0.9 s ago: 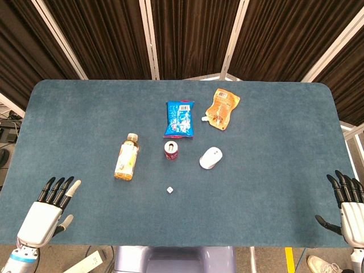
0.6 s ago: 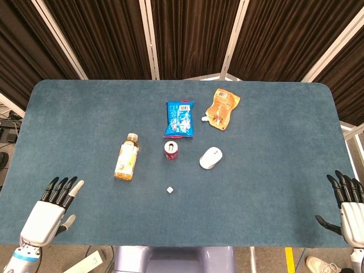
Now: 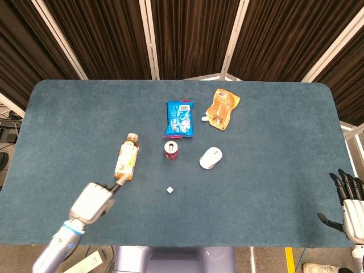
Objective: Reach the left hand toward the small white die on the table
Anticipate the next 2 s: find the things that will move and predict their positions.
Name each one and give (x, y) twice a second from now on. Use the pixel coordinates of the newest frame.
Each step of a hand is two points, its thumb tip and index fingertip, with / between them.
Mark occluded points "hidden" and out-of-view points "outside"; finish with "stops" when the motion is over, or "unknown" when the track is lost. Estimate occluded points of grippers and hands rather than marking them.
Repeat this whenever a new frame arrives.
left robot hand: (111, 202)/(127, 175) (142, 204)/(161, 183) (154, 207)/(172, 187) (152, 210)/(170, 190) (150, 211)/(169, 192)
right robot hand: (319, 214)/(331, 174) (323, 212)/(337, 172) stops

